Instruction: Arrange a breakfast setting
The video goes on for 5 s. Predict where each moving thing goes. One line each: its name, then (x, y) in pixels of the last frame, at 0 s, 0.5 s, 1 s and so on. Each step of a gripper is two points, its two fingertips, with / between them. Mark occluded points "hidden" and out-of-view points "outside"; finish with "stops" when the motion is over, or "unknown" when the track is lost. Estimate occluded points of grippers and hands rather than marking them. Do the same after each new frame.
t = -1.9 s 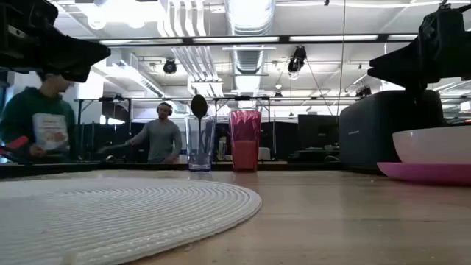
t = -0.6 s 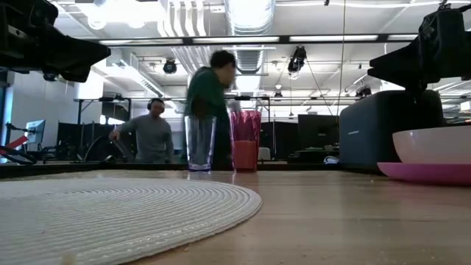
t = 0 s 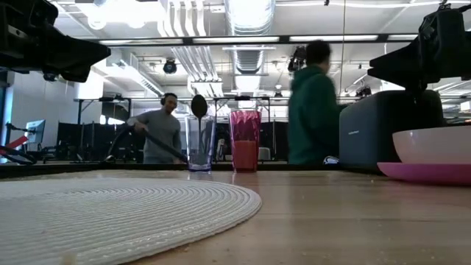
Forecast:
robot's left gripper: (109, 52)/(107, 50) (109, 52)/(107, 50) (109, 52)/(107, 50) (109, 52)/(107, 50) (109, 52)/(107, 50) (109, 52)/(107, 50) (109, 52)/(107, 50) (109, 52)/(107, 50) (109, 52)/(107, 50) (109, 52)/(107, 51) (117, 32)/(116, 30)

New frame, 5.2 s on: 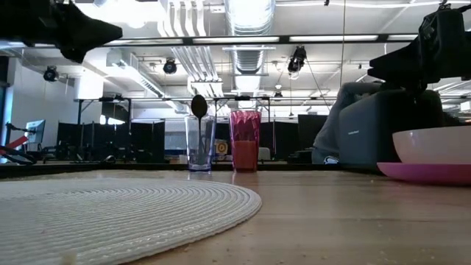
round white woven placemat: (99, 216) (99, 216) (99, 216) (99, 216) (116, 216) (162, 210) (213, 195) (243, 187) (233, 187) stops
robot's left gripper: (123, 33)/(123, 32) (137, 51)/(137, 49) (131, 84)/(131, 82) (107, 153)/(108, 152) (106, 200)/(106, 200) (187, 187)/(189, 187) (235, 187)/(237, 186) (247, 180)/(249, 180) (265, 150)/(271, 148) (202, 109)/(209, 107) (151, 24)/(163, 10)

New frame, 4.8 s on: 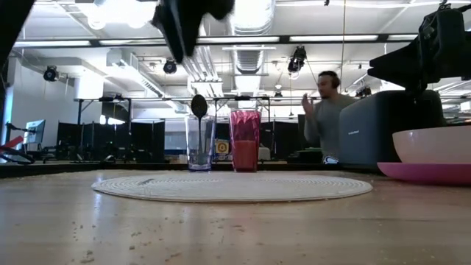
orange Pumpkin O's cereal bag: hidden hidden hidden hidden hidden hidden (7, 85) (31, 89) (48, 91) (61, 92) (70, 94)
robot's left gripper: (177, 62)/(186, 56) outside outside outside outside outside outside (58, 19)/(58, 19) (107, 54)/(107, 54) (125, 65)/(125, 65) (138, 74)/(138, 74)

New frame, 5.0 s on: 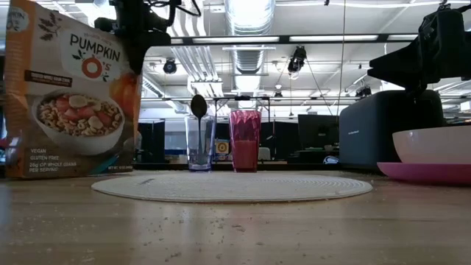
robot's left gripper: (138, 74)/(138, 74) (140, 55)/(143, 56) (144, 32)/(157, 28) (136, 24)/(151, 16) (120, 30)/(137, 22) (61, 41)/(85, 38) outside/(33, 70) outside/(19, 104) (6, 116)/(37, 125) (37, 132)/(65, 140) (60, 138)/(86, 143)

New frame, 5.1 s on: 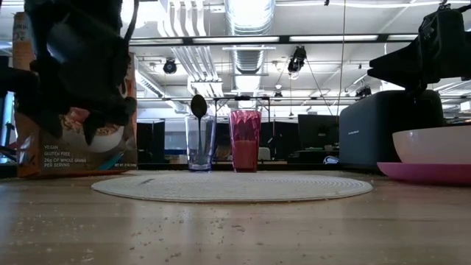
orange Pumpkin O's cereal bag: (74, 102) (74, 102) (74, 102) (74, 102) (74, 102) (75, 102) (79, 102) (80, 106) (87, 109) (96, 111) (106, 112)
robot's left gripper: (60, 138)/(86, 143) (77, 88)/(102, 89) (128, 38)/(145, 35) (130, 41)/(144, 40) (130, 59)/(143, 59) (127, 70)/(138, 70) (132, 84)/(132, 84) (128, 90)/(128, 90) (135, 95)/(135, 95) (141, 100)/(141, 100) (145, 97)/(145, 97)

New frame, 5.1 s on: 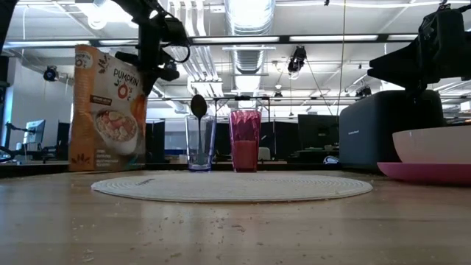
orange Pumpkin O's cereal bag: (107, 113) (104, 112) (101, 112) (98, 112) (104, 113) stops
robot's left gripper: (146, 94)/(146, 94) (140, 88)/(145, 90) (139, 93)/(140, 93) (130, 91)/(130, 91) (131, 92)/(131, 92) (129, 90)/(131, 91) (132, 81)/(134, 82) (142, 57)/(145, 58) (164, 64)/(166, 64) (187, 82)/(190, 82) (231, 76)/(233, 75)

